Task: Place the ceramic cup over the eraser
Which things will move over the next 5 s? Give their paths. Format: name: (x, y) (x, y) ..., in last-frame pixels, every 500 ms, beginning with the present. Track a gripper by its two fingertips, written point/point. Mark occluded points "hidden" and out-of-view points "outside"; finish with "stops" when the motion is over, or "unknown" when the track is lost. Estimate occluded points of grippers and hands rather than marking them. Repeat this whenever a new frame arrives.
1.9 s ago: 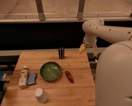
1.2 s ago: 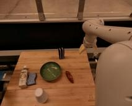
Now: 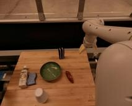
robot's right gripper: (80, 54)/(93, 50) (78, 53)/(91, 49) (71, 53)/(83, 48) (61, 60)/(73, 53) (58, 66)/(70, 58) (58, 67)/(69, 59) (52, 76)/(62, 66) (46, 82)/(57, 70) (42, 85)/(53, 72) (41, 86)/(51, 73) (34, 90)/(44, 76)

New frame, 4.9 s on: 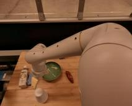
robot's right gripper: (35, 89)/(45, 75) (33, 93)/(43, 79) (33, 96)/(44, 82) (33, 98)/(44, 84) (34, 99)/(45, 86) (35, 100)/(47, 87) (34, 101)/(45, 88) (37, 98)/(42, 92) (39, 95)/(40, 94) stops

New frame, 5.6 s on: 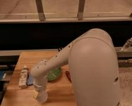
white ceramic cup: (41, 96) (41, 96) (41, 96) (41, 96) (40, 83) (44, 74) (45, 74) (49, 68) (55, 60) (58, 53) (57, 49)
robot's right gripper: (39, 95)/(40, 94) (39, 95)/(40, 94) (39, 95)/(40, 94) (39, 94)/(40, 93) (39, 80)/(40, 79) (44, 71)/(45, 70) (44, 71)/(45, 70) (49, 64)/(50, 64) (55, 56)/(56, 56) (59, 50)/(59, 49) (57, 46)/(58, 46)

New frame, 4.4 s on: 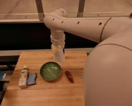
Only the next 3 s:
white ceramic cup: (59, 54) (56, 49) (60, 48) (63, 47) (63, 45) (60, 44) (59, 43)
robot's right gripper: (58, 51)/(59, 51) (57, 47)/(57, 46) (57, 47)/(58, 46) (61, 45)/(62, 44) (66, 42)/(66, 42) (63, 42)/(64, 41) (59, 40)/(60, 40)

